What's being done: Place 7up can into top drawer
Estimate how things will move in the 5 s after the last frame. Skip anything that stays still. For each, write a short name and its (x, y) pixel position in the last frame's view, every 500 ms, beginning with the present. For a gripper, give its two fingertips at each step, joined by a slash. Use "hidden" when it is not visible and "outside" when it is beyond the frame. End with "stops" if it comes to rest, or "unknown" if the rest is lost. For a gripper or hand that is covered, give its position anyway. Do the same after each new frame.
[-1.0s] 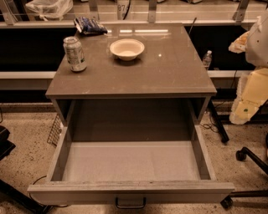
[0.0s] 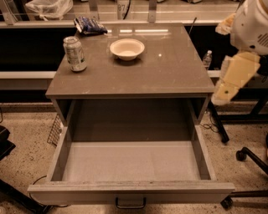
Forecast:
robot gripper: (218, 102)/(217, 30) (184, 71)/(195, 4) (160, 55)/(181, 0) (143, 46)/(172, 0) (137, 44)/(167, 0) (118, 44)/(151, 4) (106, 42)/(142, 10) (89, 43)/(127, 12) (83, 43)/(121, 13) (71, 48)/(109, 19) (61, 54)/(93, 25)

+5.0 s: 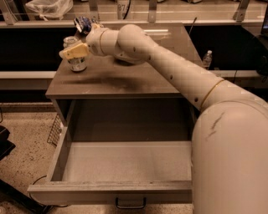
silver 7up can: (75, 54) (74, 54) (72, 55) (72, 54) (76, 51) (85, 68) (93, 98) (98, 120) (101, 124) (104, 118) (106, 119)
robot gripper: (61, 54)/(93, 25) (57, 51)/(77, 32) (57, 48)/(68, 37) (57, 47)/(69, 36) (60, 43)/(74, 31) (69, 59)/(84, 47) (76, 89)/(94, 77) (83, 113)/(99, 100) (87, 121)/(100, 107) (91, 117)/(102, 103) (94, 118)/(103, 104)

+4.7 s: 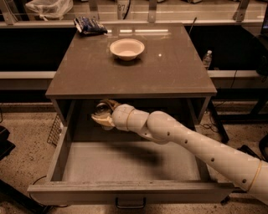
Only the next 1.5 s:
silver 7up can: (105, 117) (107, 120) (108, 124) (109, 127)
robot gripper: (93, 116)/(102, 102) (95, 119)/(104, 105) (97, 122)/(105, 108) (99, 124)/(106, 110)

